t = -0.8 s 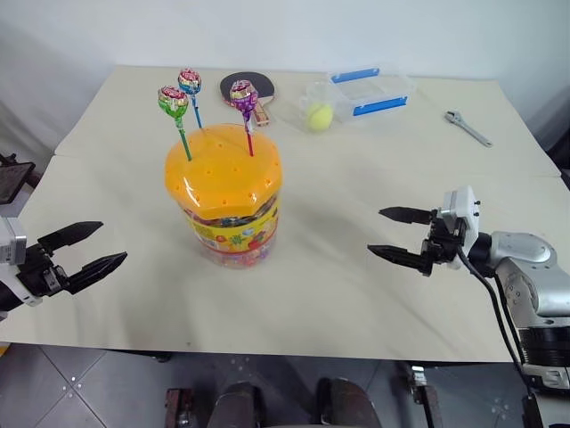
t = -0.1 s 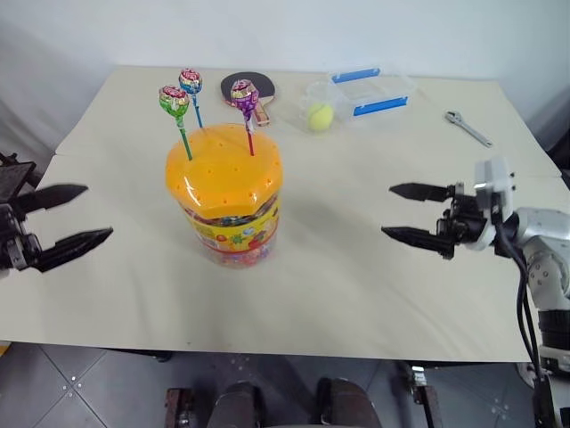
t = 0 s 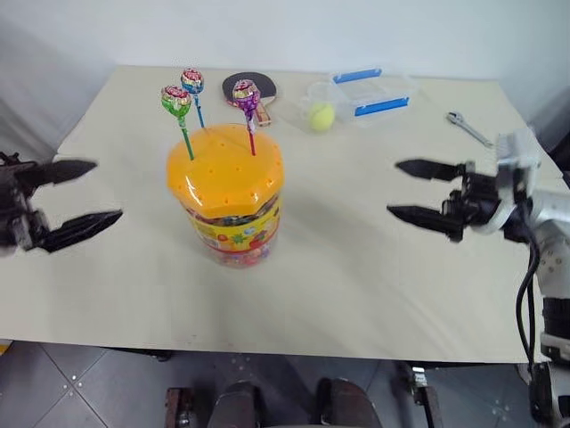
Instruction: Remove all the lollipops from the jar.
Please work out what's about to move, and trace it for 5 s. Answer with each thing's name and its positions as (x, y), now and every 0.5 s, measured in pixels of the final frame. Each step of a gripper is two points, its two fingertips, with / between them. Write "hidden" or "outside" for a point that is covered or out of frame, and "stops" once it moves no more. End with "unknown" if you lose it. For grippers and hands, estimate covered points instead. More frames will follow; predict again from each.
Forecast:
green lollipop: (177, 118) (177, 118) (130, 97) (84, 76) (49, 107) (77, 226) (72, 248) (62, 251) hidden hidden (61, 252)
blue lollipop: (191, 93) (191, 93) (191, 93) (191, 93) (191, 93) (191, 93) (191, 93) (191, 93) (191, 91) (186, 51) (129, 62)
left gripper: (97, 164)/(123, 212) (193, 115)/(205, 173) (151, 100)/(159, 139) (109, 85)/(113, 105) (74, 116)/(75, 120) (89, 227)/(89, 230) (97, 154)/(121, 170) (132, 84)/(166, 113) (196, 87)/(210, 110) (209, 57)/(212, 64) (149, 71)/(151, 75)
right gripper: (395, 164)/(387, 208) (391, 145)/(384, 196) (394, 144)/(387, 195) (398, 142)/(391, 194) (396, 147)/(392, 199) (385, 157)/(384, 208) (386, 155)/(384, 206) (394, 151)/(388, 203) (409, 148)/(397, 202) (418, 145)/(403, 200) (412, 142)/(400, 196)

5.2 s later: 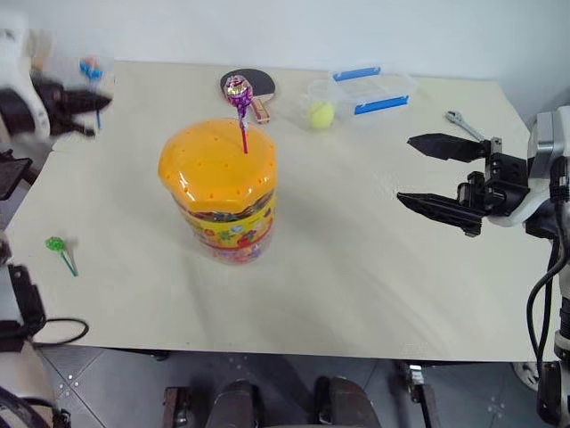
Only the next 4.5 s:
green lollipop: (61, 252) (61, 252) (59, 253) (53, 258) (47, 262) (44, 264) (41, 267) (41, 267) (43, 268) (49, 261)
blue lollipop: (94, 87) (95, 175) (90, 228) (91, 231) (92, 235) (89, 236) (86, 238) (86, 238) (87, 238) (95, 233)
purple lollipop: (240, 108) (240, 108) (239, 108) (229, 108) (220, 108) (225, 78) (231, 40) (396, 110) (434, 215) (403, 217)
left gripper: (110, 96)/(111, 100) (115, 170)/(117, 173) (119, 207)/(124, 216) (106, 188)/(114, 217) (94, 169)/(105, 218) (88, 172)/(102, 223) (84, 171)/(100, 222) (71, 191)/(86, 240) (73, 198)/(90, 242) (74, 201)/(91, 242)
right gripper: (407, 141)/(396, 194) (401, 141)/(392, 194) (384, 138)/(377, 191) (312, 131)/(305, 180) (240, 123)/(234, 169) (214, 82)/(210, 112) (198, 36)/(196, 43) (377, 113)/(375, 117) (433, 213)/(426, 218) (447, 207)/(421, 219)

